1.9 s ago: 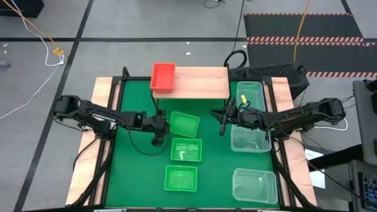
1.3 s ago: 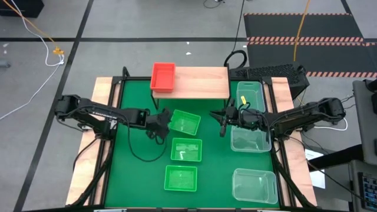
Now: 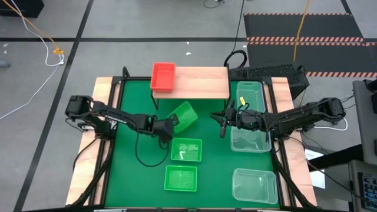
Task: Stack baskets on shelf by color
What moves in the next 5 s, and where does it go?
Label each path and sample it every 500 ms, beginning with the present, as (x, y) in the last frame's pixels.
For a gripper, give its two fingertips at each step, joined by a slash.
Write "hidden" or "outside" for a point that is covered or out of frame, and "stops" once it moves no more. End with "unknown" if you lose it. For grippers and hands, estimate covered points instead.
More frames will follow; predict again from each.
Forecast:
green plastic basket: (182, 117) (182, 117) (182, 117) (181, 117) (186, 119) (192, 103) (193, 75) (188, 74) (189, 78) stops
robot's left gripper: (173, 124)/(172, 125) (177, 120)/(176, 121) (178, 121)/(176, 127) (176, 125)/(174, 130) (177, 125)/(176, 125) (182, 101)/(182, 101) (188, 79)/(188, 79) (186, 84)/(186, 84) (186, 88)/(187, 90) stops

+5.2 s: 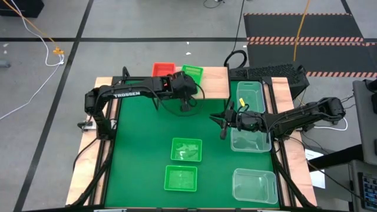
robot's left gripper: (191, 89)/(192, 93) (192, 87)/(193, 90) (193, 92)/(193, 96) (193, 88)/(193, 92) (189, 87)/(189, 91) (188, 88)/(189, 89) (189, 90)/(189, 91) (189, 90)/(189, 91) (188, 85)/(188, 92) (176, 138)/(171, 145) (172, 143)/(168, 146)

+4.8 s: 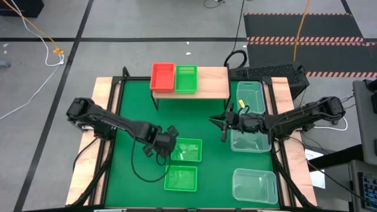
green plastic basket: (186, 150) (190, 139) (194, 128) (198, 117) (194, 103) (189, 89) (186, 78) stops
robot's left gripper: (170, 141)/(166, 144) (175, 147)/(171, 149) (176, 148)/(176, 148) (188, 128)/(187, 129) (190, 69)/(190, 70) (188, 80)/(188, 81) (184, 82)/(184, 85) (182, 90)/(182, 94) (166, 147)/(163, 151) (170, 169)/(166, 171) (167, 170)/(163, 172)

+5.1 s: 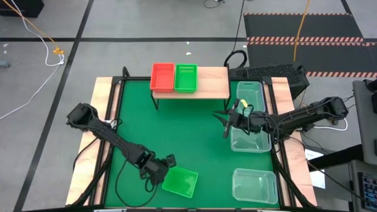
green plastic basket: (180, 182) (180, 183) (183, 172) (189, 115) (187, 67) (190, 71) (187, 75) stops
robot's left gripper: (168, 171)/(164, 172) (173, 173)/(169, 174) (176, 169)/(173, 170) (180, 135)/(180, 135) (186, 76)/(186, 76) (184, 85)/(184, 85) (181, 85)/(182, 88) (185, 78)/(186, 84) (208, 115)/(207, 119) (216, 123)/(216, 129) (232, 129)/(230, 136)
robot's right gripper: (212, 112)/(213, 110) (212, 113)/(213, 111) (212, 113)/(213, 111) (212, 114)/(213, 112) (212, 113)/(213, 111) (212, 114)/(213, 112) (212, 114)/(213, 112) (212, 115)/(213, 113) (220, 118)/(220, 116) (233, 131)/(233, 129) (247, 131)/(248, 129)

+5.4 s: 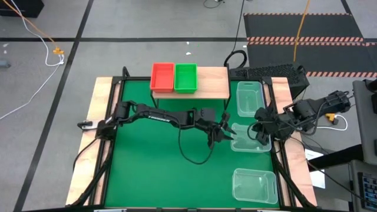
clear plastic container: (251, 138) (251, 138) (249, 138) (244, 138) (242, 138) (242, 138) (238, 136) (229, 132) (223, 115) (226, 65) (218, 65)
robot's left gripper: (236, 135)/(233, 139) (237, 135)/(234, 138) (238, 136)/(235, 139) (231, 136)/(228, 139) (225, 137)/(221, 139) (227, 138)/(224, 140) (224, 138)/(222, 140) (209, 142)/(209, 142) (209, 133)/(209, 134) (221, 80)/(221, 81) (219, 81)/(219, 81)
robot's right gripper: (252, 130)/(253, 129) (252, 131)/(253, 130) (251, 132)/(252, 130) (251, 132)/(252, 131) (251, 133)/(252, 132) (251, 133)/(252, 132) (251, 133)/(252, 132) (250, 132)/(251, 131) (246, 129)/(247, 127) stops

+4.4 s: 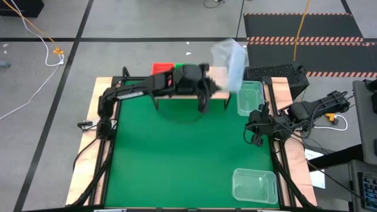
clear plastic container: (228, 65) (220, 64) (214, 70) (213, 76) stops
robot's left gripper: (221, 89)/(221, 89) (221, 79)/(221, 79) (216, 84)/(216, 84) (215, 87)/(215, 88) (218, 88)/(218, 90) (212, 89)/(211, 91) (213, 91)/(213, 92) (216, 90)/(215, 91) (204, 84)/(203, 87) (212, 82)/(211, 87) (199, 86)/(199, 90)

